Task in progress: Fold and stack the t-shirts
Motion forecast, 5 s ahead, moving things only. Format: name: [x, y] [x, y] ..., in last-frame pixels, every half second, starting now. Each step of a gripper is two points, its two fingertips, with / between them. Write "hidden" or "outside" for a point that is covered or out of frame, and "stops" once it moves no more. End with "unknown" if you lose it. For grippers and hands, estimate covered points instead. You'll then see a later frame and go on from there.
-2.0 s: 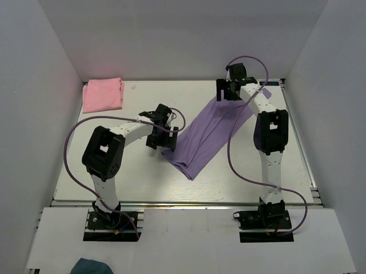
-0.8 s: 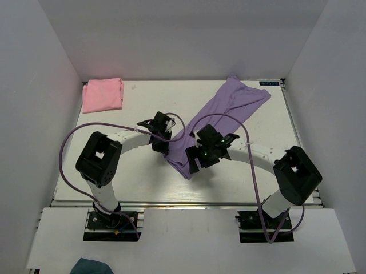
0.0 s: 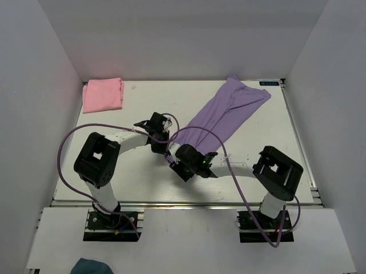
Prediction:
purple t-shirt: [216, 125] [215, 129] [218, 137] [219, 132] [218, 126] [218, 121] [219, 119] stops
robot's left gripper: [168, 154]/[168, 154] [166, 167]/[166, 167] [180, 184]/[180, 184] [192, 151]/[192, 151] [196, 130]/[196, 130] [201, 113]/[201, 113] [205, 110]/[205, 110] [200, 104]/[213, 103] [185, 116]/[199, 116] [148, 146]/[165, 145] [140, 147]/[158, 146]
robot's right gripper: [180, 175]/[185, 168] [187, 181]/[187, 181] [205, 200]/[205, 200] [209, 176]/[209, 176] [214, 148]/[214, 148] [220, 130]/[220, 130] [224, 126]/[224, 126] [219, 119]/[233, 118] [219, 125]/[234, 123] [195, 142]/[207, 132] [195, 149]/[203, 140]

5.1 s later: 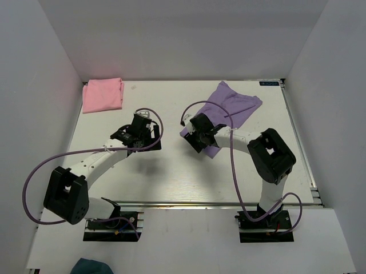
purple t-shirt: [220, 118] [215, 124] [202, 140] [193, 147] [193, 144] [196, 142] stops
robot's left gripper: [140, 148]/[158, 146] [139, 148]/[157, 145] [135, 147]/[153, 144] [127, 145]/[145, 141] [124, 144]/[143, 139] [126, 144]/[145, 140] [130, 145]/[148, 140] [132, 144]/[150, 140] [136, 141]/[154, 137] [174, 134]/[187, 136] [175, 138]/[188, 139]
robot's right gripper: [196, 147]/[203, 140] [198, 145]/[198, 145] [182, 159]/[182, 159] [184, 143]/[184, 143] [192, 132]/[193, 132] [201, 125]/[201, 125] [207, 125]/[207, 125] [205, 126]/[215, 125] [207, 120]/[220, 117] [202, 126]/[213, 127] [207, 131]/[216, 134]

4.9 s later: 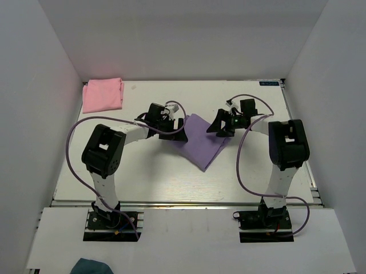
purple t-shirt: [198, 142] [198, 141] [198, 140] [198, 141] [198, 141] [198, 141] [198, 140] [196, 139] [176, 124] [150, 106] [124, 79]
robot's left gripper: [174, 139]/[187, 140] [170, 133]/[184, 135] [185, 110]/[197, 115] [187, 131]/[197, 134] [179, 116]/[191, 123] [176, 127]/[187, 133] [183, 132]/[187, 135] [182, 131]/[182, 131] [163, 111]/[163, 111] [136, 91]/[137, 92] [117, 72]/[117, 72]
robot's right gripper: [207, 131]/[216, 135] [208, 126]/[217, 129] [212, 115]/[222, 114] [216, 118]/[226, 119] [224, 126]/[237, 126] [235, 129]/[252, 129] [235, 130]/[251, 131] [237, 131]/[254, 132] [236, 131]/[253, 132] [235, 133]/[251, 134] [234, 129]/[250, 132]

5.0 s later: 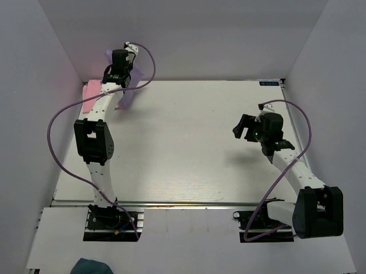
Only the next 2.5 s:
purple t-shirt: [124, 79] [116, 83] [106, 88] [101, 89] stops
robot's left gripper: [117, 72]/[117, 72] [107, 74]/[107, 74] [93, 78]/[94, 78] [88, 85]/[88, 85] [88, 85]/[89, 84] [71, 88]/[86, 80]
robot's right gripper: [234, 129]/[250, 132] [233, 129]/[248, 131] [231, 127]/[246, 129] [229, 126]/[243, 129] [227, 124]/[241, 127] [225, 125]/[239, 128]

